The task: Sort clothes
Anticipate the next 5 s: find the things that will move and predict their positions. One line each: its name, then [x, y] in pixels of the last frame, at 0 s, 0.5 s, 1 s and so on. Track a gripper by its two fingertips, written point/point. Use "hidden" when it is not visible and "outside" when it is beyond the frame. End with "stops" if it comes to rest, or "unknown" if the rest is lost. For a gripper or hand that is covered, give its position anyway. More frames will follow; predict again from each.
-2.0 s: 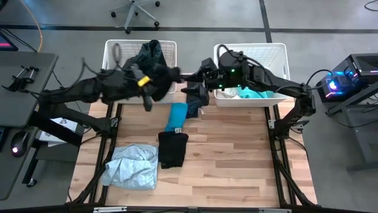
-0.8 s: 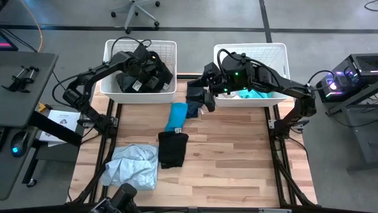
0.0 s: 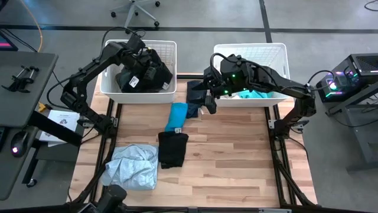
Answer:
bright blue cloth: [176, 118] [176, 118] [176, 118] [175, 118] [174, 120] [173, 120] [191, 100] [236, 68] [241, 78] [246, 84] [249, 84]
robot's left gripper: [146, 77]/[152, 79] [142, 75]/[150, 79] [143, 67]/[151, 74] [162, 86]/[167, 95] [162, 90]/[166, 99] [162, 90]/[166, 100] [162, 87]/[166, 95] [162, 84]/[166, 92] [161, 85]/[166, 93] [161, 89]/[166, 96] [162, 97]/[167, 106]
robot's right gripper: [190, 101]/[192, 90] [194, 106]/[196, 95] [182, 116]/[182, 105] [176, 120]/[180, 112] [178, 125]/[180, 120] [178, 119]/[178, 118] [197, 102]/[197, 102] [250, 72]/[250, 72] [250, 85]/[251, 84] [250, 92]/[255, 90] [251, 76]/[261, 73]

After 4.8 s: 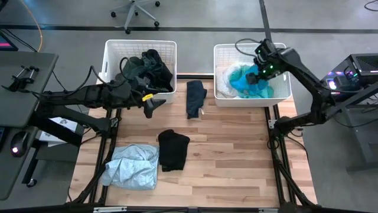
pale blue shirt: [132, 167] [132, 167] [132, 167] [132, 167] [132, 167] [130, 172] [139, 157] [169, 128] [175, 96] [176, 101] [225, 75]
black folded garment: [174, 150] [174, 150] [174, 150] [174, 150] [174, 150] [174, 152] [174, 152] [181, 144] stops
robot's left gripper: [160, 92]/[166, 100] [153, 118]/[159, 125] [139, 153]/[140, 166] [138, 156]/[142, 167] [140, 158]/[143, 166] [138, 166]/[138, 168] [146, 153]/[146, 154] [163, 110]/[164, 112] [173, 83]/[173, 84] [187, 86]/[188, 89] [163, 83]/[168, 90]
robot's right gripper: [251, 83]/[261, 80] [239, 69]/[247, 64] [226, 71]/[232, 63] [220, 76]/[225, 68] [216, 87]/[220, 77] [202, 96]/[205, 85] [194, 97]/[197, 87] [193, 114]/[192, 102] [177, 109]/[176, 96] [174, 103]/[174, 101] [220, 71]/[220, 70]

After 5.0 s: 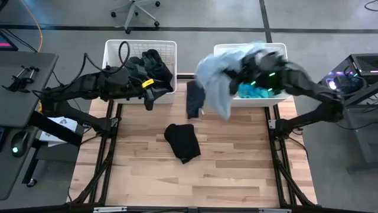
pale blue shirt: [225, 75] [248, 72] [246, 80] stops
black folded garment: [182, 143] [182, 143] [182, 143] [182, 143] [182, 143] [182, 143] [183, 143] [182, 140] [180, 131] [165, 91] [147, 69]
robot's left gripper: [163, 83]/[168, 90] [164, 82]/[168, 90] [163, 85]/[168, 93] [160, 92]/[164, 100] [159, 104]/[162, 112] [173, 124]/[174, 133] [177, 134]/[178, 142] [175, 142]/[175, 143] [171, 133]/[171, 134] [167, 97]/[167, 97] [134, 66]/[134, 66]
robot's right gripper: [220, 71]/[220, 70] [254, 55]/[256, 54] [236, 87]/[237, 87] [237, 92]/[240, 92] [238, 81]/[247, 79] [230, 91]/[235, 85] [221, 104]/[226, 97] [215, 103]/[218, 96] [211, 97]/[215, 89] [208, 97]/[212, 90] [207, 96]/[211, 89]

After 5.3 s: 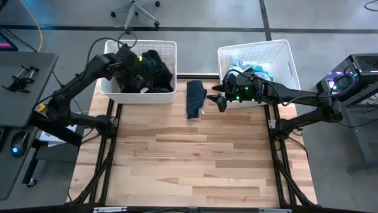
navy cloth: [196, 99] [196, 99] [196, 99] [196, 99] [196, 99] [196, 99] [194, 102] [193, 111] [186, 130] [169, 117] [168, 111]
robot's left gripper: [130, 75]/[130, 75] [127, 76]/[130, 78] [123, 65]/[131, 68] [146, 67]/[150, 73] [159, 94]/[161, 98] [149, 98]/[151, 102] [147, 100]/[149, 104] [146, 100]/[148, 104] [141, 95]/[143, 99] [147, 98]/[147, 104] [164, 96]/[165, 110]
robot's right gripper: [207, 96]/[211, 89] [207, 96]/[211, 89] [207, 96]/[211, 89] [201, 102]/[205, 94] [195, 101]/[199, 93] [191, 104]/[196, 95] [194, 110]/[196, 105] [193, 118]/[193, 117] [193, 126]/[193, 126] [176, 109]/[176, 109] [171, 105]/[171, 105]

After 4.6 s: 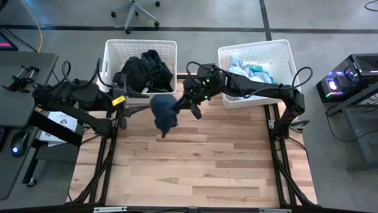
pale blue shirt: [247, 80] [247, 80] [247, 80] [247, 80] [247, 80] [247, 80] [247, 80] [247, 80] [243, 83] [237, 89] [235, 90]
navy cloth: [165, 112] [169, 111] [171, 108] [164, 96] [146, 65] [142, 69] stops
white plastic basket: [258, 73] [258, 73] [258, 73] [258, 73] [258, 73] [258, 73] [258, 73] [258, 73] [254, 78] [247, 86] [247, 86]
robot's left gripper: [149, 97]/[150, 105] [166, 97]/[167, 111] [171, 108]/[171, 110] [164, 92]/[164, 92] [143, 60]/[143, 60] [141, 71]/[141, 71] [136, 63]/[141, 65] [134, 62]/[140, 65] [140, 67]/[145, 71] [143, 71]/[148, 75] [145, 73]/[149, 78]
robot's right gripper: [174, 107]/[174, 107] [171, 106]/[171, 106] [171, 108]/[171, 108] [182, 104]/[181, 100] [194, 93]/[194, 87] [201, 99]/[202, 94] [218, 101]/[221, 95] [234, 106]/[235, 99] [226, 103]/[226, 103] [213, 100]/[213, 100] [213, 106]/[213, 104]

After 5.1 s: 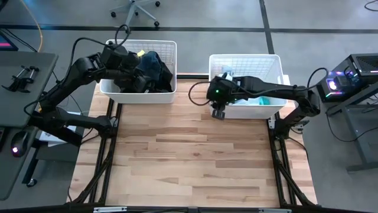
black folded garment: [132, 74] [132, 74] [132, 74] [132, 74] [132, 74] [135, 85] [136, 88] stops
navy cloth: [142, 67] [142, 67] [142, 67] [142, 67] [143, 67] [148, 76] stops
white plastic basket: [139, 72] [139, 72] [139, 72] [139, 72] [139, 72] [142, 82] [143, 85] stops
robot's left gripper: [145, 74]/[150, 78] [146, 86]/[148, 93] [143, 98]/[145, 104] [150, 98]/[151, 99] [146, 92]/[147, 98] [149, 104]/[149, 104] [151, 110]/[151, 110] [149, 103]/[150, 107] [150, 92]/[152, 97] [150, 86]/[153, 91] [149, 84]/[152, 88]
robot's right gripper: [212, 105]/[212, 101] [207, 98]/[209, 90] [207, 103]/[208, 94] [212, 104]/[214, 95] [213, 104]/[215, 95] [213, 104]/[215, 96] [213, 103]/[215, 94] [217, 103]/[219, 94] [250, 111]/[249, 101] [269, 120]/[265, 112] [249, 138]/[246, 134]

